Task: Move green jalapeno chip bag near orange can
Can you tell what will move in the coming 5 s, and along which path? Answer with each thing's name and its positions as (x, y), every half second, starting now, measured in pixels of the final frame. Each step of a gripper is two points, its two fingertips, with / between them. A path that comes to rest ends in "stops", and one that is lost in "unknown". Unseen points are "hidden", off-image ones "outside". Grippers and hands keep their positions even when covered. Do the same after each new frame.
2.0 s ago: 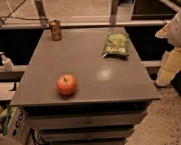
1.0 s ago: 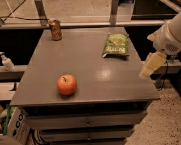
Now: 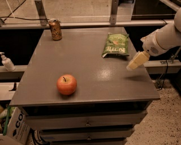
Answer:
green jalapeno chip bag: (117, 45) (117, 45) (117, 45) (117, 45) (117, 45) (113, 44) (108, 45) (106, 45) (106, 45) (108, 43) (109, 42)
robot gripper: (128, 69)/(141, 40) (127, 67)/(141, 39) (124, 60)/(141, 36) (120, 55)/(138, 35) (114, 56)/(133, 37) (112, 56)/(125, 42) (111, 56)/(118, 47) (111, 55)/(116, 48) (111, 54)/(114, 50) (113, 52)/(114, 49) (115, 49)/(117, 46)

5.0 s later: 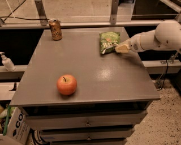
green jalapeno chip bag: (109, 42) (107, 39) (100, 39) (91, 39) (84, 38) (77, 36) (72, 35) (70, 35) (71, 36) (71, 37) (71, 38)
robot gripper: (115, 49)/(117, 46) (114, 40)/(116, 38) (107, 39)/(108, 37) (98, 40)/(99, 37) (90, 38)/(91, 35) (83, 36)/(84, 33) (77, 35)/(78, 33) (74, 36)/(76, 33) (74, 38)/(77, 32) (74, 39)/(79, 31) (72, 46)/(84, 28)

